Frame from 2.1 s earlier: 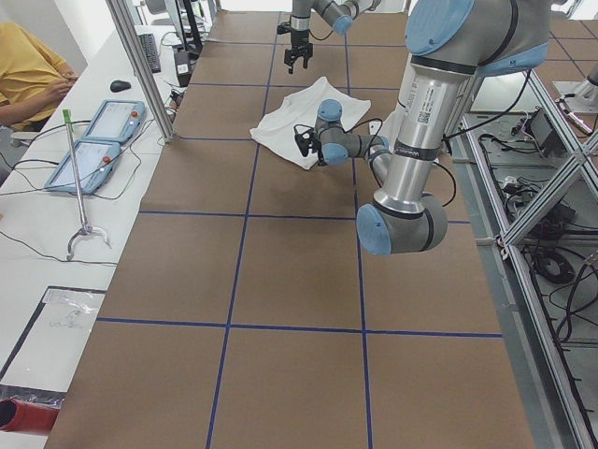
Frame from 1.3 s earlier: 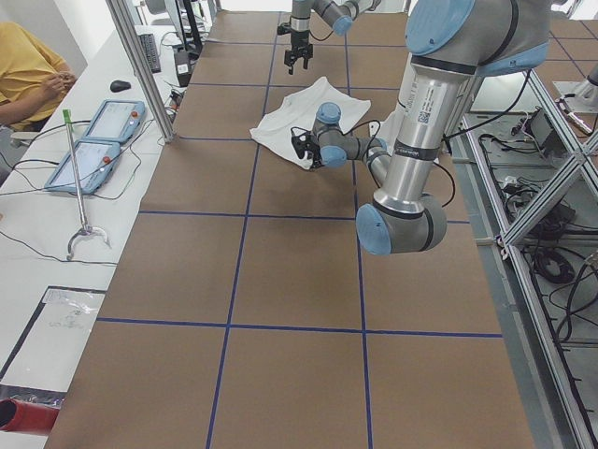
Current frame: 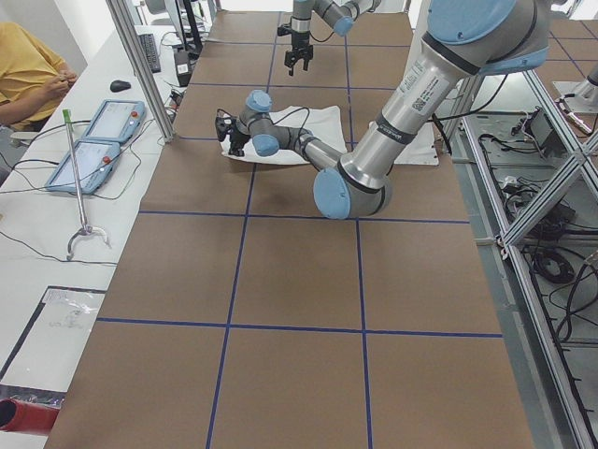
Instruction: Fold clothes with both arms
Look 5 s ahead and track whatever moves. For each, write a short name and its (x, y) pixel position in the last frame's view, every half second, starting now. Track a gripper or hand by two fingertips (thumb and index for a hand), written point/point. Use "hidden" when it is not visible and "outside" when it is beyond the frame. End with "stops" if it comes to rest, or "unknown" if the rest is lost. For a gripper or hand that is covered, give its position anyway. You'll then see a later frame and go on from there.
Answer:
white cloth: (284, 136) (278, 138) (272, 141) stops
person's right hand: (64, 78)/(69, 84) (63, 77)/(69, 84) (63, 76)/(68, 83) outside outside outside outside outside outside (4, 8)/(0, 5) (26, 26)/(26, 26)
robot's left gripper: (231, 154)/(231, 154) (210, 151)/(210, 148) (220, 149)/(218, 134) (226, 153)/(224, 137) (226, 154)/(225, 138) (227, 151)/(225, 136) (228, 150)/(226, 134) stops
robot's right gripper: (292, 77)/(305, 72) (295, 85)/(307, 79) (306, 105)/(316, 97) (316, 120)/(320, 108) (324, 125)/(324, 111) (324, 126)/(322, 111) (327, 109)/(324, 95) (326, 108)/(329, 95) (320, 115)/(332, 108) (319, 119)/(332, 115) (319, 122)/(332, 118)

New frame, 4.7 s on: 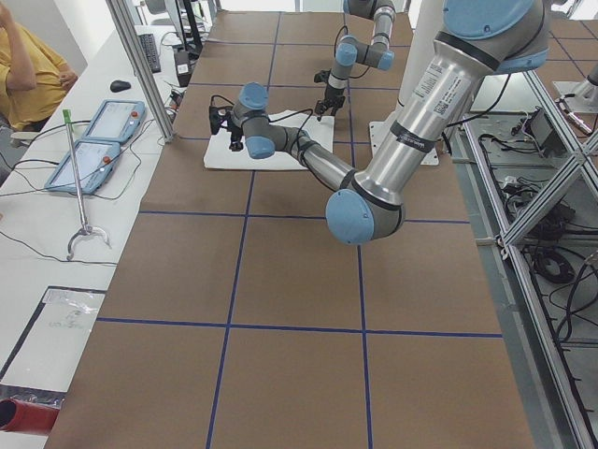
white cloth: (271, 141) (271, 141) (271, 141) (272, 141) (273, 140) (274, 140) (274, 140) (274, 140) (279, 139) (289, 137) (299, 134)
person's right hand: (4, 8)/(0, 5) (47, 43)/(50, 45) (77, 65)/(84, 72) stops
person's left hand: (71, 74)/(73, 82) (73, 70)/(77, 78) (74, 67)/(80, 74) (75, 65)/(83, 69) stops
robot's left gripper: (231, 148)/(229, 132) (231, 148)/(229, 132) (231, 148)/(229, 132) (245, 146)/(242, 130) (295, 156)/(290, 142) (325, 164)/(319, 152) (329, 168)/(323, 157) (331, 168)/(326, 159) (330, 162)/(330, 162) (343, 150)/(343, 150) (362, 134)/(361, 134)
robot's right gripper: (319, 121)/(332, 116) (321, 123)/(330, 120) (326, 122)/(327, 122) (327, 118)/(328, 118) (327, 116)/(329, 116) (328, 116)/(329, 116) (328, 116)/(329, 116) (328, 116)/(329, 116) (328, 116)/(329, 115) (341, 111)/(342, 111) (353, 101)/(355, 101)

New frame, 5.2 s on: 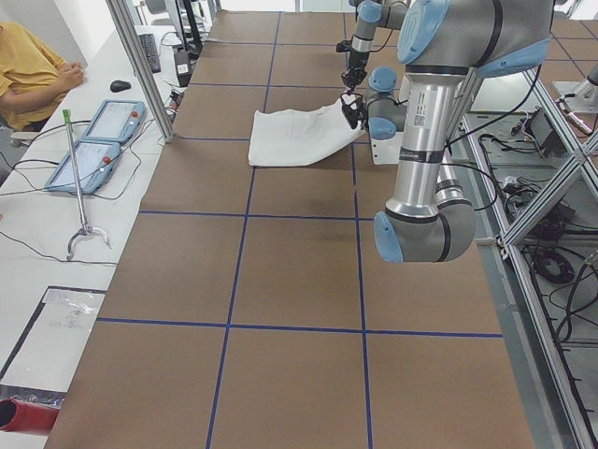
white cloth: (303, 134) (293, 135) (289, 136) (285, 136) stops
person's left hand: (74, 63)/(81, 65) (74, 62)/(81, 65) (49, 45)/(53, 45) (20, 26)/(20, 23) (12, 19)/(10, 15) (36, 34)/(37, 29) (59, 49)/(64, 44) (72, 56)/(81, 59) (26, 33)/(27, 30) (27, 34)/(29, 32) (66, 54)/(74, 57)
robot's left gripper: (361, 128)/(361, 127) (325, 123)/(324, 122) (286, 135)/(285, 134) (242, 163)/(240, 152) (227, 171)/(226, 157) (212, 189)/(216, 175) (200, 229)/(212, 214) (193, 268)/(207, 251) (194, 280)/(213, 254) (199, 284)/(214, 256) (203, 295)/(215, 266)
robot's right gripper: (348, 96)/(349, 95) (315, 89)/(316, 88) (285, 96)/(286, 96) (250, 105)/(258, 101) (238, 89)/(250, 82) (247, 56)/(253, 49) (257, 25)/(259, 17) (270, 15)/(270, 7) (273, 16)/(273, 8) (275, 17)/(275, 9) (275, 19)/(277, 11)

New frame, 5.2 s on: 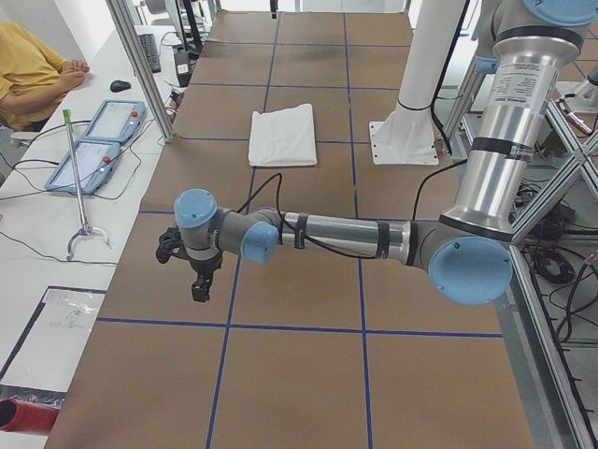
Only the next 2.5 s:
person's left hand: (78, 61)/(88, 65) (78, 60)/(88, 65) (78, 59)/(88, 65) (78, 60)/(88, 66) (84, 56)/(94, 60) (101, 44)/(111, 42)
robot's left gripper: (205, 297)/(217, 268) (205, 291)/(217, 262) (209, 293)/(221, 265) (213, 296)/(225, 267) (213, 292)/(225, 263) (214, 289)/(226, 260)

